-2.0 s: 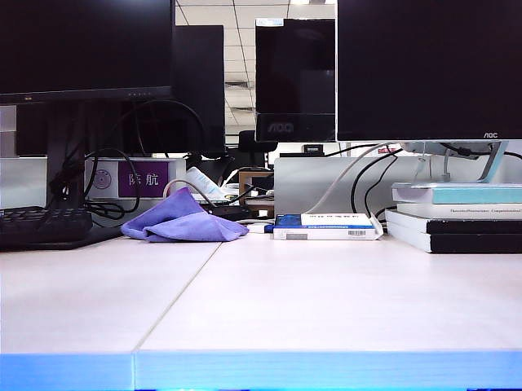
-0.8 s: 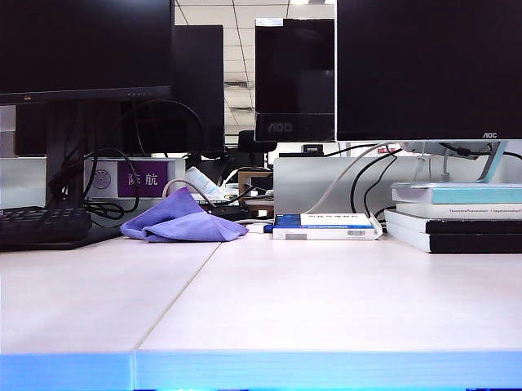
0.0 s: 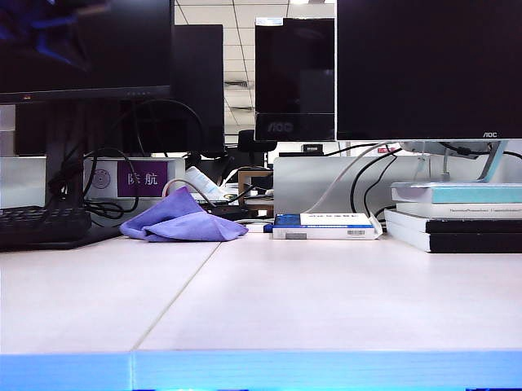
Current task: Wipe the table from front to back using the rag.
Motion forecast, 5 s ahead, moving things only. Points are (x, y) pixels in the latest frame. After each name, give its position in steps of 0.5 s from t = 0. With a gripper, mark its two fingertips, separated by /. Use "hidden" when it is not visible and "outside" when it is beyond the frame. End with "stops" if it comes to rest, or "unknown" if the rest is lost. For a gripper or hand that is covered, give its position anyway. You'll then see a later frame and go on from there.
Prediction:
purple rag: (184, 220) (184, 220) (184, 220) (183, 222) (182, 225) (182, 226) (178, 228) (175, 229) (174, 230) (169, 232) (168, 233)
robot's left gripper: (102, 60)/(104, 60) (152, 140)/(187, 137) (192, 184)/(216, 183) (201, 220)/(219, 220) (209, 223)/(210, 223) (209, 232)/(210, 232) (206, 238)/(207, 239) (205, 243)/(206, 243) (203, 248)/(205, 248) (198, 249)/(199, 249) (198, 258)/(200, 258)

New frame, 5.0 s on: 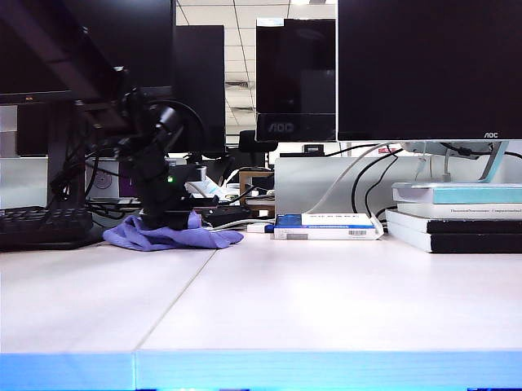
purple rag: (168, 233) (144, 241) (105, 253) (64, 265) (55, 281) (82, 292) (75, 290) (58, 286) (48, 280) (70, 283) (80, 284)
robot's left gripper: (198, 257)/(199, 258) (174, 263)/(176, 263) (142, 273)/(144, 273) (92, 290)/(95, 290) (63, 312)/(66, 312) (99, 329)/(102, 329) (98, 328)/(101, 328) (74, 323)/(77, 323) (66, 257)/(116, 254) (125, 162)/(127, 162) (120, 100)/(120, 100)

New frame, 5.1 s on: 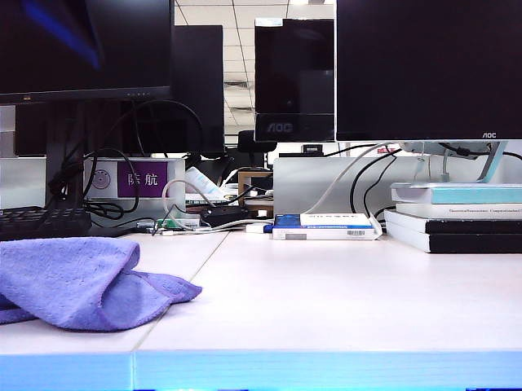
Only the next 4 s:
robot's left gripper: (118, 59)/(121, 58) outside outside outside outside outside outside stops
robot's right gripper: outside outside (460, 73)/(460, 73) (477, 184)/(477, 184) (482, 199)/(482, 199) (481, 199)/(481, 199) (481, 199)/(481, 199) outside outside

